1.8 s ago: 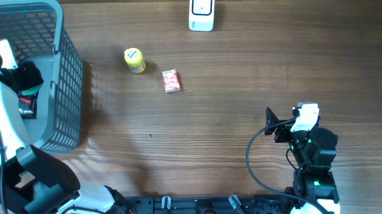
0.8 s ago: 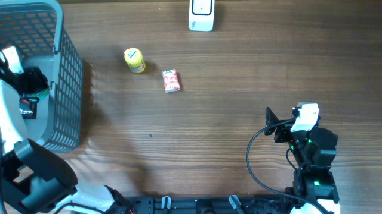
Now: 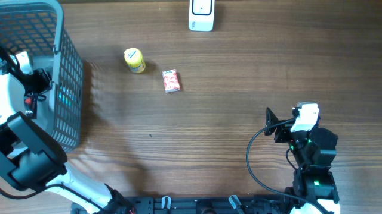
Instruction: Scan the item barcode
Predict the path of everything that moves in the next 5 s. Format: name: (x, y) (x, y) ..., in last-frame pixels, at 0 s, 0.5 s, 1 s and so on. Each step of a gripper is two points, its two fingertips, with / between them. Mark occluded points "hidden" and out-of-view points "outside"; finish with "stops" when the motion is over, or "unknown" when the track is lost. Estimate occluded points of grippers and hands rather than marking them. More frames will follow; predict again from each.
grey plastic basket: (27, 77) (27, 77) (40, 75) (42, 75) stops
green tin can: (58, 93) (60, 93) (73, 93) (75, 92) (74, 93) (73, 93) (73, 93) (73, 92) (76, 84) (74, 72) hidden
black and red packet: (27, 100) (27, 100) (39, 97) (41, 96) (41, 96) (41, 96) (41, 96) (41, 96) (41, 96) (41, 96) hidden
robot's left gripper: (31, 92)/(58, 80) (40, 85)/(66, 72) (59, 87)/(83, 74) (63, 98)/(85, 80) (70, 98)/(91, 82) (78, 93)/(86, 86) (79, 91)/(85, 86) (73, 85)/(80, 80) (53, 65)/(62, 59) (40, 69)/(66, 51) (56, 79)/(78, 62)

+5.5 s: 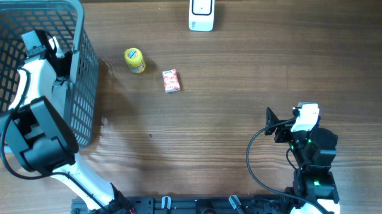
green tin can: hidden hidden hidden hidden (75, 63) (61, 68) stops
robot's left gripper: (69, 76)/(90, 62) (75, 72)/(86, 66) (78, 72)/(85, 68) (69, 61)/(76, 57) (46, 40)/(56, 35) (37, 36)/(49, 30) (41, 61)/(67, 46) (45, 78)/(69, 64) (50, 78)/(73, 64) (54, 73)/(75, 60) (58, 69)/(72, 61)

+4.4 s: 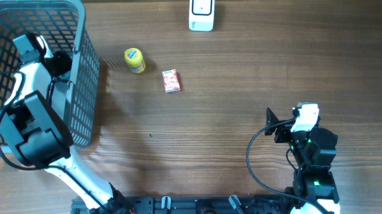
green tin can: (63, 71) (63, 70) (63, 70) (62, 66) (54, 59) (47, 51) (41, 43) (43, 34) (56, 28) (87, 27) (118, 27)
robot's left gripper: (55, 71)/(72, 61) (58, 68)/(71, 61) (59, 70)/(72, 62) (58, 71)/(72, 63) (49, 63)/(65, 55) (39, 56)/(56, 46) (30, 50)/(48, 40) (38, 42)/(57, 33) (45, 28)/(66, 20) (85, 17)/(107, 14) (111, 28)/(132, 26)

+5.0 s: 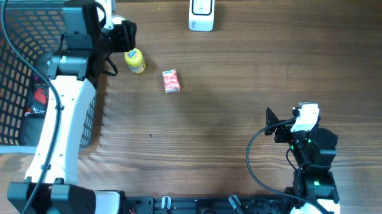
green tin can: (118, 27) (137, 49) (156, 72) (166, 83) (163, 88) (159, 97) (157, 102) stops
robot's left gripper: (111, 28)/(132, 26) (136, 52)/(154, 52) (154, 72)/(171, 74) (160, 77)/(176, 79) (158, 83)/(175, 85) (152, 96)/(169, 98) (151, 105)/(167, 107) (151, 101)/(175, 104) (148, 93)/(174, 97) (119, 28)/(158, 36) outside/(26, 25)

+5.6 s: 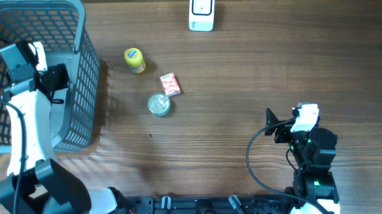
black and red packet: hidden hidden (41, 96) (41, 96) (41, 95) (41, 91) (42, 89) (53, 80) (45, 67) (36, 55) (73, 65)
robot's left gripper: (26, 82)/(60, 76) (17, 101)/(50, 95) (28, 101)/(59, 102) (29, 99)/(57, 99) (35, 99)/(51, 98) (42, 98)/(48, 98) (42, 95)/(48, 94) (55, 85)/(62, 86) (41, 71)/(49, 71) (21, 58)/(32, 58) (11, 42)/(24, 41)

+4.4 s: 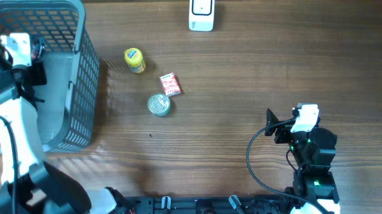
black and red packet: (31, 53) (68, 64) (105, 74) (141, 84) stops
robot's left gripper: (26, 61)/(35, 60) (9, 44)/(22, 43) (34, 33)/(46, 34) (103, 23)/(112, 27) (113, 22)/(127, 29) (142, 39)/(153, 45) (164, 67)/(174, 70) (145, 79)/(171, 71) (137, 89)/(162, 77) (132, 91)/(157, 78) (136, 96)/(159, 82)

